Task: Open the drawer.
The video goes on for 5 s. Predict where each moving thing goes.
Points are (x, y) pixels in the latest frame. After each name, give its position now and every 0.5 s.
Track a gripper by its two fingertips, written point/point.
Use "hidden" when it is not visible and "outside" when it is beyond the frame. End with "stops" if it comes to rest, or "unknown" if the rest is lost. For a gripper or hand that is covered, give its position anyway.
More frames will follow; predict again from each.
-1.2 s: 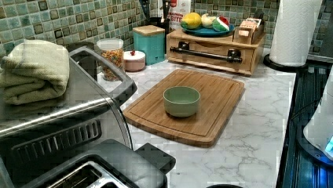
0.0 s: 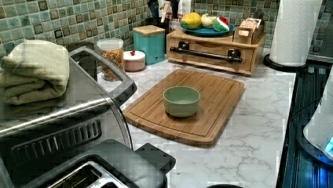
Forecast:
wooden drawer with black handle: (214, 47) (214, 47) (214, 47) (214, 47) (214, 47) (214, 47) (214, 47) (214, 47) (214, 48) (207, 55) (200, 63)
black robot gripper: (156, 19)/(162, 22) (171, 29)/(180, 28) (186, 39)/(198, 34) (192, 47)/(204, 39) (190, 52)/(202, 44) (188, 58)/(201, 49) (188, 62)/(200, 53) (188, 64)/(200, 55) (186, 64)/(199, 56) (171, 73)/(187, 66) (158, 86)/(175, 78)

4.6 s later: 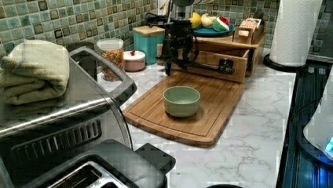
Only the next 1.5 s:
wooden drawer with black handle: (206, 56) (200, 63) stops
black robot gripper: (168, 75)/(184, 68) (158, 86)/(176, 78) (160, 85)/(178, 76) (161, 85)/(179, 75)

